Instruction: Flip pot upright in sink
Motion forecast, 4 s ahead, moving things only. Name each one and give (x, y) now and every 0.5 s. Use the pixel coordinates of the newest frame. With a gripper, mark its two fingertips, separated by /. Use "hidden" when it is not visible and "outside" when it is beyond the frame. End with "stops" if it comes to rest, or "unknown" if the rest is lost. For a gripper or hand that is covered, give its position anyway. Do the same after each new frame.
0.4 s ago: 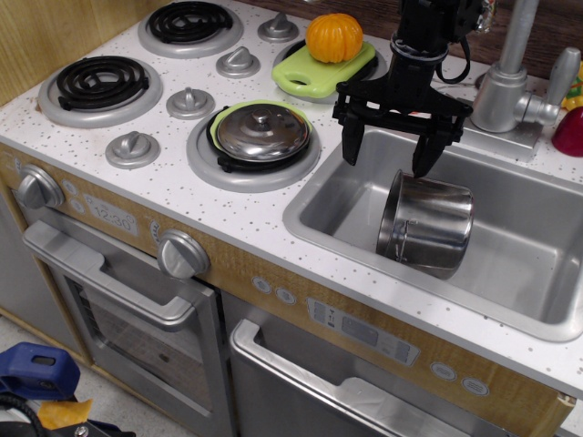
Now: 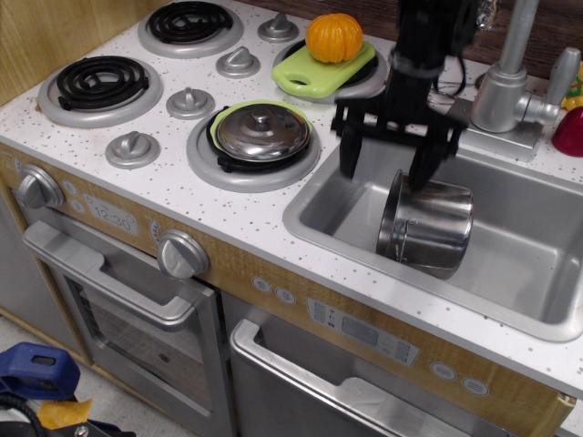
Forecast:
stainless steel pot: (425, 225) (425, 225) (425, 225) (425, 225) (425, 225) (427, 225) (433, 226) (396, 220) (399, 228)
black robot gripper: (347, 178)/(414, 191) (348, 182)/(412, 181) (349, 187)/(411, 171) (357, 197)/(418, 174) (375, 210)/(434, 184) (400, 215)/(451, 188) (422, 192)/(448, 188) (428, 203)/(444, 203) (424, 213)/(459, 214)

